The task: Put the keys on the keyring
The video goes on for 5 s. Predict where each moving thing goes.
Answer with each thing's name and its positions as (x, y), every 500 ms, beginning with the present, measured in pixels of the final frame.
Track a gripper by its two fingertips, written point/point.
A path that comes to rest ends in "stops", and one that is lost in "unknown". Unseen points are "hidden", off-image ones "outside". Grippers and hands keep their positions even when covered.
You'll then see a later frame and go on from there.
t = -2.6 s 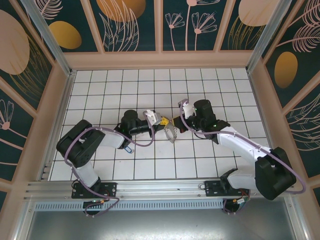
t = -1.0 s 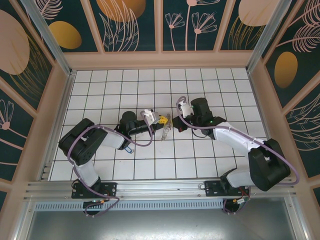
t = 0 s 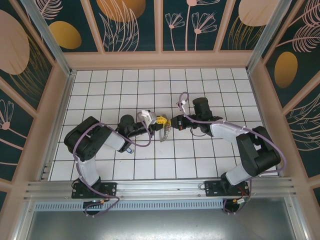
metal keyring holder with small rings: (165, 128) (166, 131) (167, 135) stops
key with red and white tag: (169, 125) (170, 128) (171, 131) (171, 134) stops
robot's left gripper: (167, 120)/(167, 121) (167, 120)/(167, 121) (168, 124)/(168, 124) (169, 129)/(169, 130) (169, 130)/(169, 130) (169, 130)/(169, 130) (169, 130)/(169, 130) (169, 129)/(169, 130) (171, 126)/(170, 129) (170, 129)/(170, 129) (170, 130)/(170, 130)
robot's right gripper: (168, 123)/(168, 123) (169, 122)/(171, 122) (176, 122)/(179, 120) (172, 129)/(172, 126) (172, 130)/(173, 126) (171, 131)/(172, 128) stops

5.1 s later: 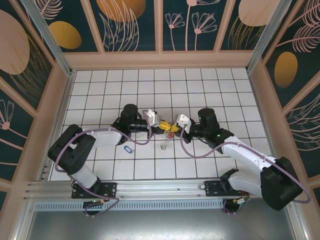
metal keyring holder with small rings: (167, 136) (168, 136) (169, 135) (168, 134) (170, 133) (170, 130) (172, 131) (174, 136) (174, 139) stops
key with solid red tag: (171, 134) (171, 135) (171, 135) (171, 134) (174, 133) hidden (184, 127) (185, 137) (187, 144) stops
key with red and white tag: (170, 134) (171, 134) (171, 134) (171, 133) (174, 132) hidden (183, 126) (186, 131) (188, 134) stops
robot's left gripper: (170, 128)/(170, 128) (171, 126)/(171, 129) (170, 129)/(170, 129) (171, 128)/(171, 128) (172, 126)/(172, 126) (168, 124)/(168, 125) (172, 119)/(172, 120) (184, 135)/(184, 136) (177, 140)/(176, 145) (165, 127)/(169, 129) (165, 132)/(170, 133)
robot's right gripper: (171, 129)/(171, 129) (172, 130)/(172, 129) (172, 130)/(172, 130) (172, 130)/(172, 128) (174, 129)/(175, 125) (181, 121)/(183, 118) (194, 111)/(198, 112) (202, 114)/(206, 116) (188, 126)/(192, 127) (180, 122)/(185, 123) (179, 128)/(183, 128)

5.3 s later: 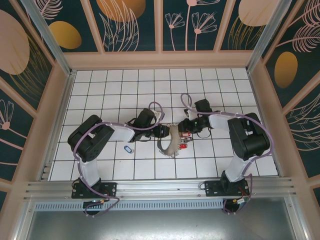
metal keyring holder with small rings: (170, 140) (168, 143) (168, 140) (170, 121) (170, 113) (166, 103) (163, 99) stops
key with solid red tag: (183, 145) (178, 151) (175, 151) (178, 136) (174, 131) (167, 121) (163, 117) (162, 116) stops
key with red and white tag: (186, 136) (184, 140) (181, 142) (181, 132) (178, 126) (172, 118) (168, 114) (167, 113) stops
robot's left gripper: (165, 131)/(170, 131) (166, 130)/(170, 131) (158, 120)/(165, 122) (160, 110)/(165, 113) (166, 114)/(166, 114) (160, 98)/(160, 99) (157, 95)/(157, 95) (158, 92)/(158, 93) (161, 92)/(161, 92) (161, 93)/(161, 94) (162, 95)/(162, 95)
robot's right gripper: (178, 130)/(181, 130) (176, 132)/(178, 132) (178, 126)/(178, 126) (183, 110)/(183, 110) (184, 106)/(184, 106) (197, 102)/(202, 99) (175, 123)/(177, 119) (167, 120)/(170, 117) (162, 120)/(165, 117) (160, 118)/(162, 115) (158, 114)/(160, 111)

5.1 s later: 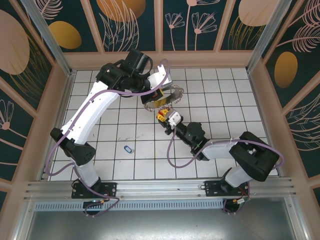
key with solid red tag: (161, 116) (162, 116) (161, 115) (161, 114) (161, 115) hidden hidden hidden hidden (168, 116) (175, 117)
key with red and white tag: (166, 111) (167, 111) (167, 111) (166, 111) (166, 111) hidden hidden hidden hidden (173, 112) (178, 113)
robot's right gripper: (158, 113)/(161, 111) (160, 111)/(163, 109) (162, 113)/(165, 110) (160, 115)/(162, 113) (160, 111)/(162, 109) (159, 110)/(160, 108) (158, 109)/(160, 108) (159, 108)/(160, 107) (160, 108)/(160, 107) (171, 112)/(171, 112) (176, 115)/(176, 115)

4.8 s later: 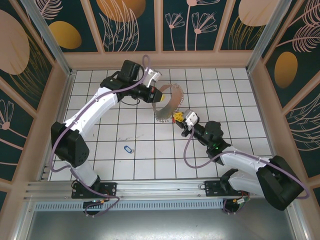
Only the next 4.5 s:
metal keyring holder with small rings: (168, 103) (168, 100) (167, 98) (166, 102) (168, 110) (171, 120) (174, 123) (176, 125) stops
key with solid red tag: (174, 119) (177, 115) (175, 113) (174, 116) (176, 121) (178, 128) (176, 129) (179, 132) (180, 134) hidden
key with red and white tag: (178, 115) (179, 110) (179, 109) (178, 112) (179, 119) (180, 127) (178, 128) (182, 133) (182, 134) hidden
robot's left gripper: (163, 97)/(163, 97) (163, 95)/(163, 95) (163, 94)/(163, 94) (163, 96)/(163, 96) (159, 109)/(161, 108) (155, 118)/(159, 117) (154, 112)/(158, 114) (168, 123)/(171, 125) (157, 118)/(162, 119) (160, 119)/(165, 116)
robot's right gripper: (175, 114)/(175, 114) (176, 112)/(176, 112) (178, 110)/(178, 109) (178, 110)/(179, 110) (176, 114)/(176, 114) (178, 117)/(178, 117) (177, 123)/(177, 123) (180, 128)/(181, 128) (180, 129)/(180, 129) (180, 132)/(180, 132)

